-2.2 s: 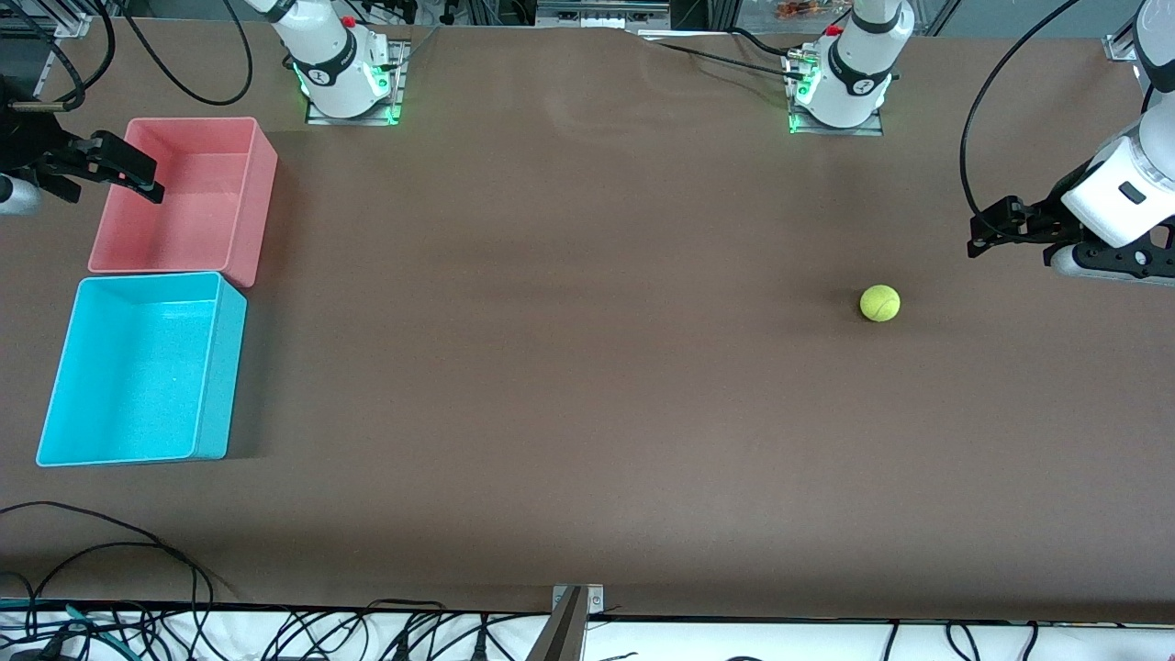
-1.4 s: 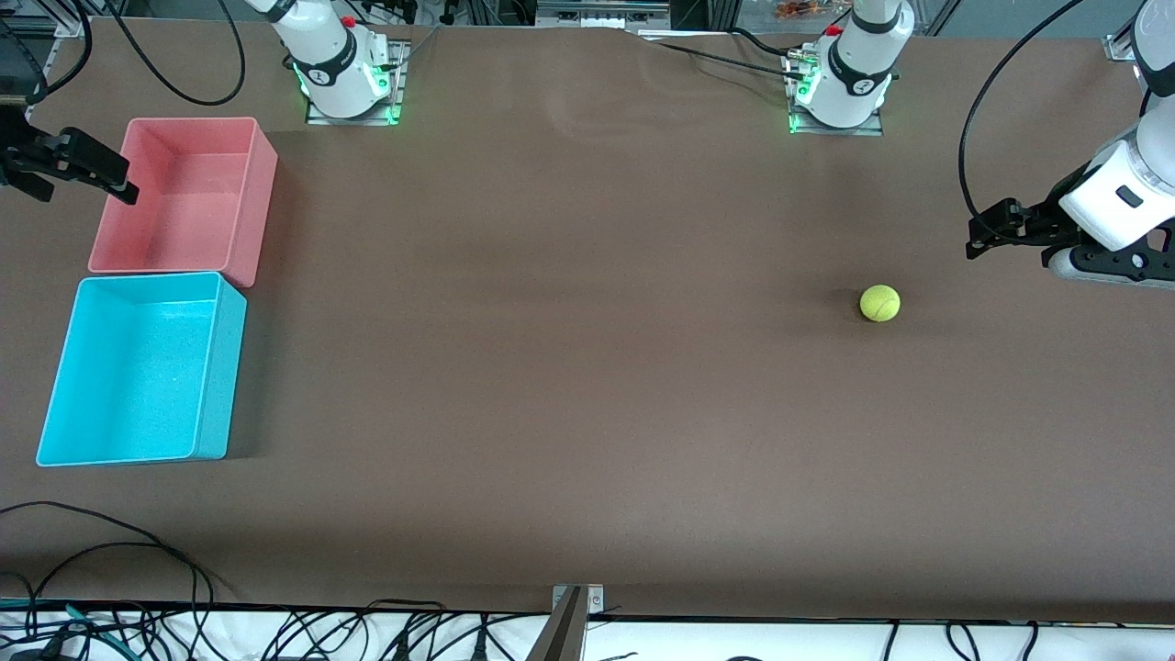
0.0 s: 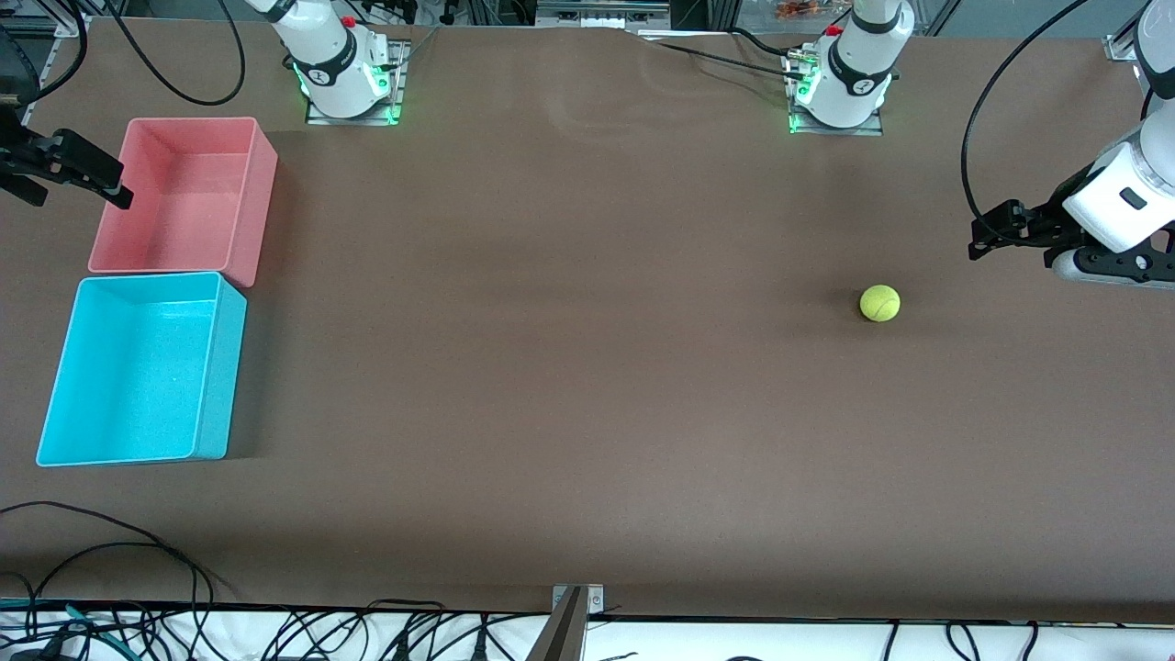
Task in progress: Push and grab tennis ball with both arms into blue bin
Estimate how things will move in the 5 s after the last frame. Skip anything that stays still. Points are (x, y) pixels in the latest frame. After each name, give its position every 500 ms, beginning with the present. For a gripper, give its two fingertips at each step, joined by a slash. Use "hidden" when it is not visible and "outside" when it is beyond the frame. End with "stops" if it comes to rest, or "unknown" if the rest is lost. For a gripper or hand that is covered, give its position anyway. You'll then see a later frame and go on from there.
robot's left gripper: (974, 252)/(1043, 260) (974, 253)/(1044, 260) (974, 253)/(1044, 260) (974, 253)/(1044, 260) (976, 253)/(1045, 260) (998, 264)/(1025, 259) (1039, 264)/(1040, 264) (1025, 281)/(1026, 276) (1016, 286)/(1016, 286) (992, 308)/(992, 307) (954, 307)/(954, 307)

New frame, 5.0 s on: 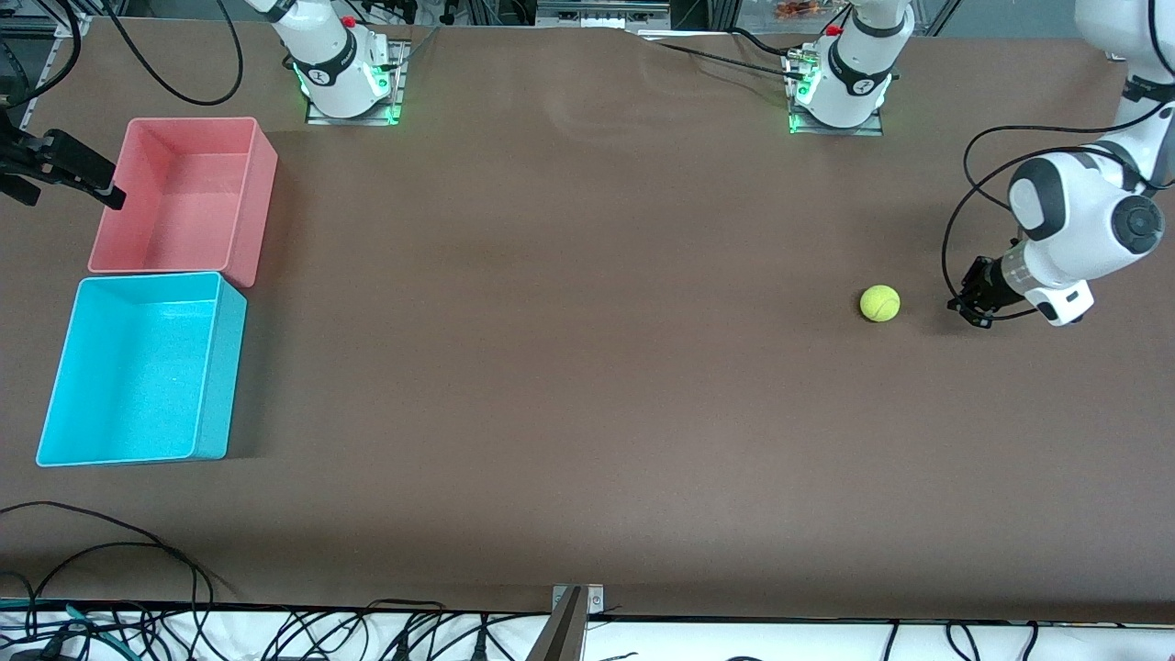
yellow tennis ball: (879, 303) (879, 303) (879, 303) (767, 296) (652, 288) (554, 288) (474, 292) (408, 299) (365, 305) (339, 307) (325, 307)
robot's left gripper: (952, 307)/(952, 307) (944, 306)/(944, 306) (910, 308)/(910, 307) (809, 305)/(809, 304) (842, 312)/(842, 312) (946, 315)/(946, 315) (960, 317)/(960, 317) (963, 330)/(980, 317) (974, 323)/(1037, 319) (1001, 313)/(1072, 328) (991, 308)/(1064, 322)
robot's right gripper: (38, 198)/(117, 202) (38, 198)/(117, 202) (38, 198)/(117, 202) (39, 199)/(118, 202) (36, 200)/(114, 204) (42, 207)/(119, 212) (58, 220)/(133, 224) (66, 222)/(139, 226) (121, 237)/(189, 238) (191, 261)/(251, 264) (245, 282)/(297, 285)

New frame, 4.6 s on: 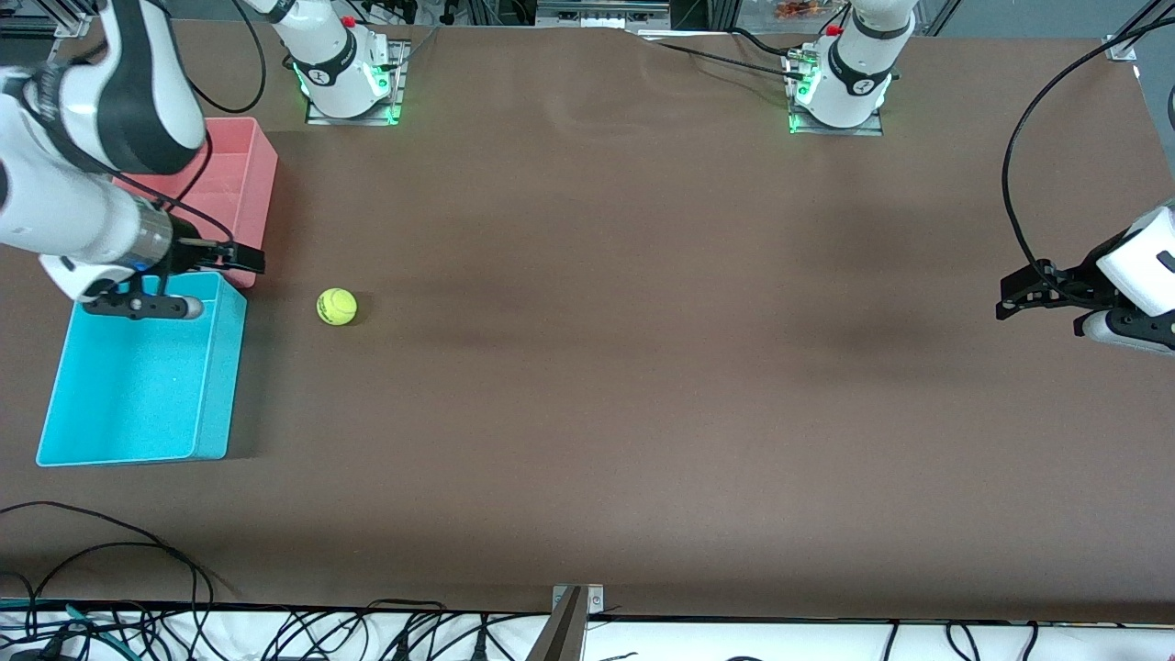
yellow tennis ball: (336, 307) (323, 307) (310, 307) (301, 307) (301, 307) (295, 307) (245, 301) (178, 295) (165, 301) (187, 312) (193, 315)
robot's left gripper: (1001, 312)/(1073, 327) (992, 306)/(1066, 320) (999, 284)/(1077, 297) (987, 278)/(1061, 291) (973, 271)/(1043, 285) (982, 270)/(1052, 284) (989, 268)/(1058, 282) stops
robot's right gripper: (200, 264)/(259, 267) (250, 285)/(301, 288) (279, 300)/(326, 301) (273, 310)/(321, 311) (277, 311)/(324, 312) (285, 310)/(318, 311) (228, 306)/(266, 306) (138, 297)/(179, 294) (159, 312)/(193, 306) (168, 315)/(200, 309) (158, 317)/(203, 308)

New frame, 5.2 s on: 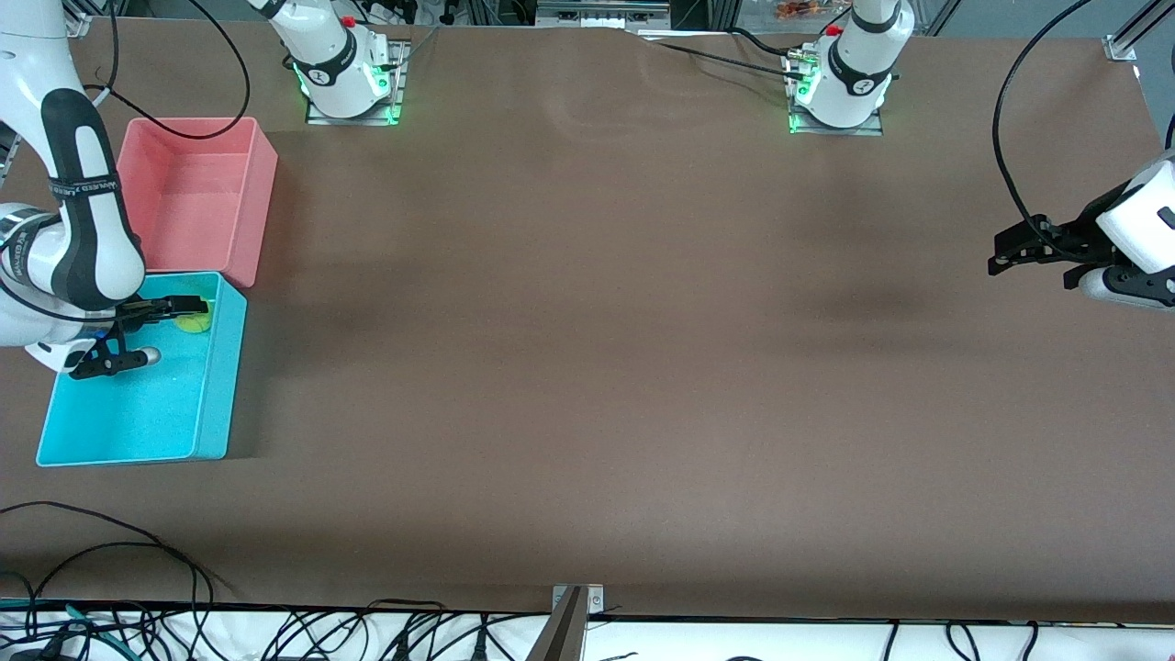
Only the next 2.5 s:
robot's right gripper: (157, 318)/(203, 308) (134, 320)/(184, 310) (106, 296)/(169, 294) (71, 262)/(145, 265) (42, 240)/(118, 241) (34, 217)/(108, 219)

